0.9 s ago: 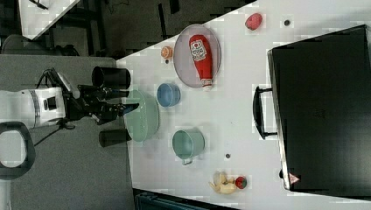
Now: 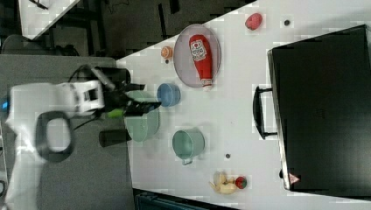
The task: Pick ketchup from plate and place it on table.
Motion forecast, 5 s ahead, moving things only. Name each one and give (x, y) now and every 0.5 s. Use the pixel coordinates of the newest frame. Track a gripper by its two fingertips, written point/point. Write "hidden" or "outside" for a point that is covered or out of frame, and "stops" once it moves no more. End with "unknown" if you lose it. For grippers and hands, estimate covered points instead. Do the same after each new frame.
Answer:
red ketchup bottle: (201, 59) (201, 59) (201, 59) (201, 59) (200, 58) (197, 58) (193, 59) (168, 66) (167, 86) (198, 115) (221, 113)
black two-finger gripper: (161, 104)/(145, 86) (185, 85)/(175, 80) (198, 71)/(191, 71) (207, 66)/(200, 66) (209, 61)/(202, 62) (209, 60)/(201, 61) (206, 62)/(198, 63) (182, 70)/(174, 72) (181, 91)/(172, 92) (209, 122)/(202, 120) (223, 124)/(215, 121)

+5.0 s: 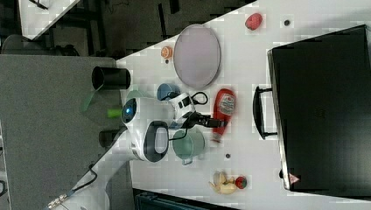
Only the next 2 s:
red ketchup bottle: (223, 113) (226, 115) (228, 118) (230, 121) (230, 121)
black two-finger gripper: (224, 124)/(216, 121) (196, 120)/(184, 111) (168, 116)/(153, 101) (142, 115)/(126, 94) (139, 131)/(125, 108)

